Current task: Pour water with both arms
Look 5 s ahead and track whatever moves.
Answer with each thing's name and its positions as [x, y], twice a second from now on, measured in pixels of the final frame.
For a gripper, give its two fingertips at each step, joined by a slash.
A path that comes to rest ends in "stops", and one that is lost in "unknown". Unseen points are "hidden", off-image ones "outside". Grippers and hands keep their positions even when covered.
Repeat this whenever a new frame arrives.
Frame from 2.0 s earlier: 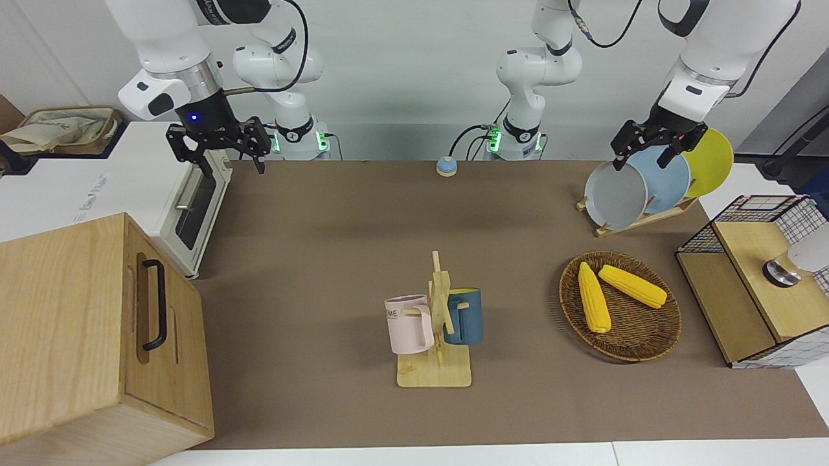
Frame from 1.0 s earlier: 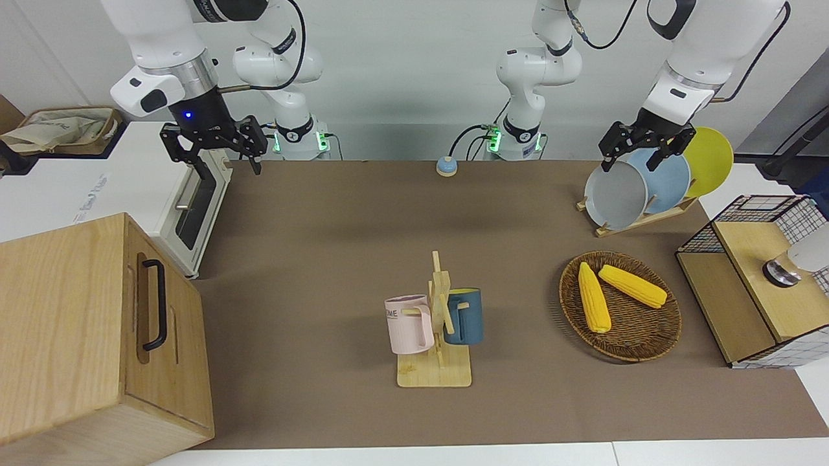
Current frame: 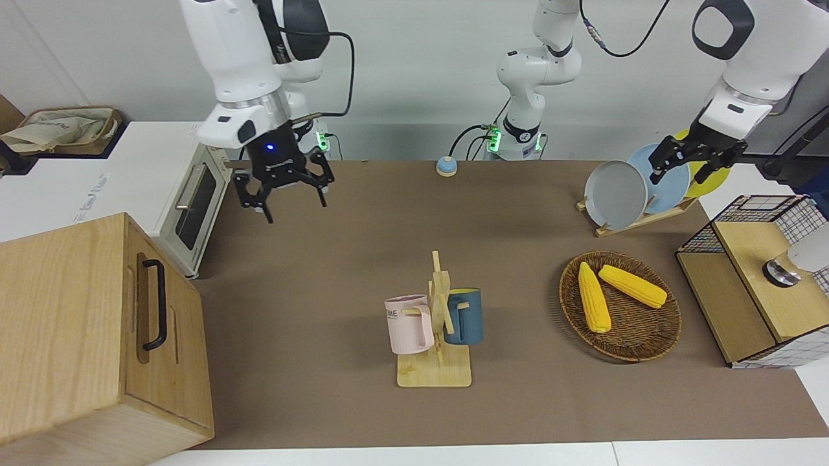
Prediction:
left gripper: [271, 221]/[325, 206] [311, 248]/[360, 227] [328, 256]/[373, 233] [342, 271]/[382, 248] [362, 294]/[395, 272] [374, 309]/[402, 287] [379, 311]/[397, 297] [380, 314]/[396, 300] [382, 315]/[394, 304] [385, 316]/[392, 309] [385, 318]/[391, 311]
right gripper: [653, 183]/[698, 181] [703, 189]/[750, 188] [737, 194]/[784, 193] [758, 198]/[802, 197] [784, 213]/[822, 209] [796, 235]/[825, 225] [796, 250]/[820, 236] [794, 255]/[816, 240] [796, 257]/[814, 241] stops

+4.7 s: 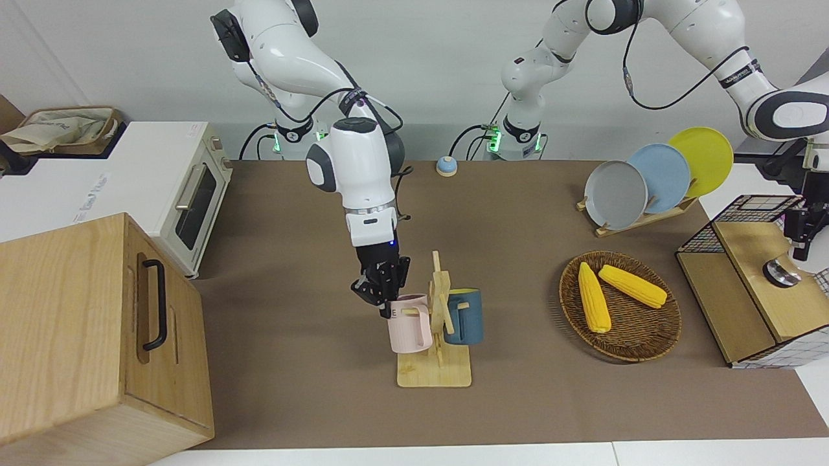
pink mug: [409, 324] [408, 323] [408, 321] [408, 320] [408, 319] [406, 320] [395, 324] [382, 323] [356, 315] [330, 308] [314, 269]
white bottle with silver cap: [808, 255] [808, 255] [808, 255] [808, 255] [808, 255] [809, 253] [813, 242] [817, 231] [817, 221] [817, 211] [800, 195]
left gripper: [386, 317]/[391, 311] [385, 318]/[390, 311] [385, 318]/[390, 311] [384, 318]/[389, 311] [383, 318]/[389, 311] [381, 319]/[387, 311] [371, 321]/[377, 314] [358, 321]/[363, 313] [332, 312]/[337, 305] [306, 304]/[311, 296] [289, 265]/[295, 257]
right gripper: [799, 260]/[812, 243] [799, 260]/[812, 243] [799, 260]/[812, 243] [799, 260]/[812, 243] [799, 260]/[812, 243] [801, 258]/[814, 241] [810, 245]/[822, 230] [818, 234]/[828, 219] [820, 224]/[828, 210] [821, 214]/[828, 200] [794, 202]/[808, 187]

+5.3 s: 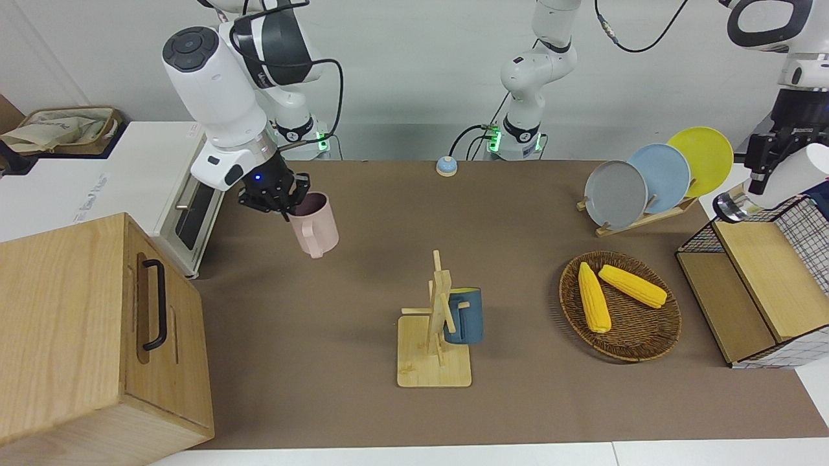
pink mug: [313, 224] [390, 192] [456, 173] [485, 181] [514, 201] [522, 216] [524, 224] [526, 228] [524, 235] [523, 241] [522, 246]
white bottle with silver cap: [777, 183] [714, 179] [659, 177] [634, 175] [624, 173] [619, 172] [615, 173] [610, 175] stops
left gripper: [288, 219]/[294, 212] [368, 186]/[375, 180] [436, 163]/[444, 158] [468, 171]/[475, 166] [498, 191]/[506, 186] [506, 207]/[514, 202] [509, 215]/[516, 210] [511, 219]/[520, 214] [505, 222]/[521, 219] [498, 225]/[522, 225] [488, 226]/[520, 227]
right gripper: [756, 193]/[781, 177] [691, 192]/[719, 176] [638, 188]/[667, 176] [615, 186]/[643, 174] [605, 183]/[634, 174] [600, 183]/[629, 173] [595, 183]/[625, 174] [591, 184]/[620, 175] stops

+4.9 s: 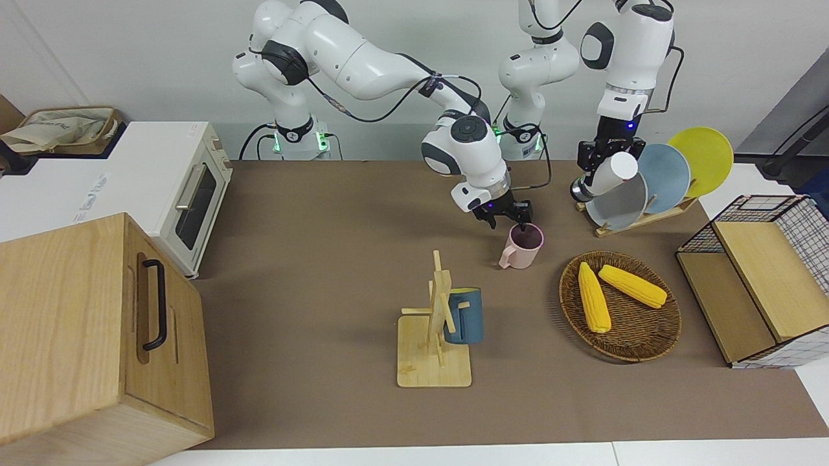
white bottle with silver cap: [606, 176] [600, 177] [593, 178] [576, 180] [540, 185] [539, 191] [537, 197] [537, 203] stops
left gripper: [494, 228]/[523, 229] [474, 222]/[511, 222] [453, 217]/[496, 216] [395, 215]/[439, 210] [257, 201]/[307, 192] [239, 184]/[290, 175] [220, 167]/[273, 158] [206, 153]/[259, 145] stops
right gripper: [587, 185]/[617, 176] [580, 185]/[610, 177] [574, 185]/[604, 179] [558, 185]/[588, 181] [523, 187]/[556, 186] [522, 192]/[554, 192] [521, 197]/[553, 197] stops

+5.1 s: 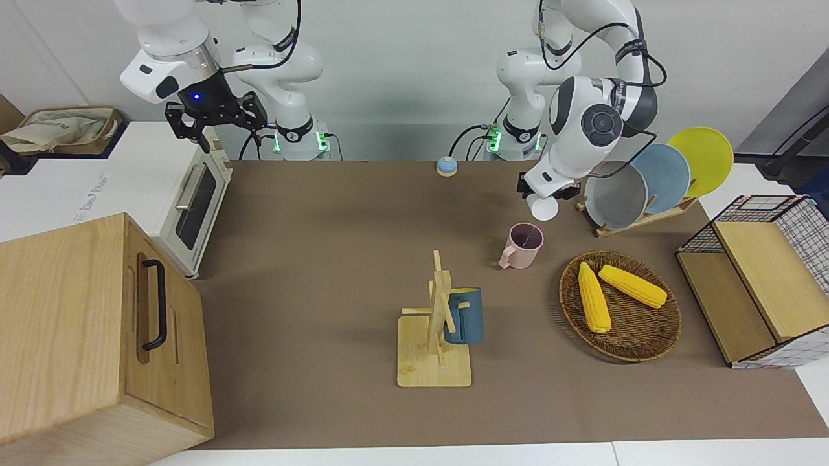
white bottle with silver cap: [541, 203] [541, 202] [540, 202] [539, 200] [535, 199] [535, 198] [536, 194] [540, 188] [565, 184] [610, 178] [674, 175]
right gripper: [525, 199]/[557, 201] [525, 198]/[557, 199] [523, 198]/[556, 199] [523, 196]/[555, 198] [519, 195]/[552, 197] [519, 195]/[552, 196] [519, 194]/[553, 193] [522, 189]/[555, 188] [547, 190]/[577, 184] [590, 188]/[620, 178] [652, 188]/[681, 174]

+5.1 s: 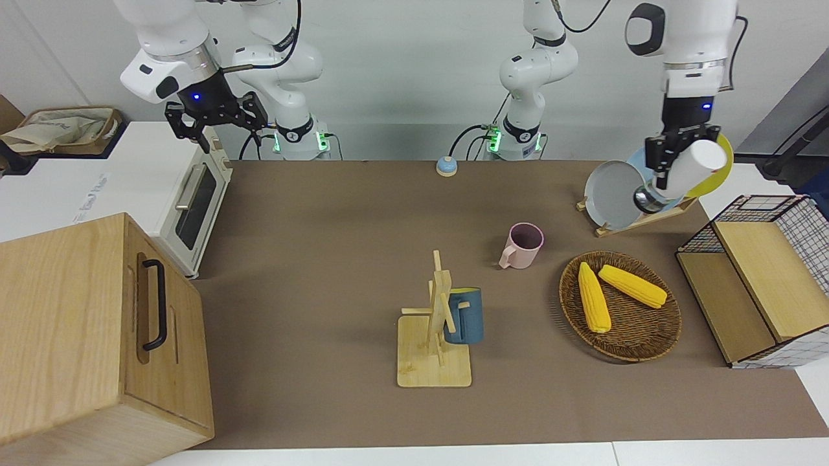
white bottle with silver cap: [683, 175] [764, 192] [813, 225] [816, 234] [811, 240] [808, 245] stops
right gripper: [661, 188]/[689, 173] [741, 207]/[768, 188] [813, 224]/[826, 211] [813, 232]/[826, 218] [805, 240]/[820, 226] [799, 247]/[814, 232] [794, 242]/[814, 229] [791, 229]/[820, 219] [782, 214]/[819, 208] [763, 202]/[807, 200] [759, 201]/[803, 199]

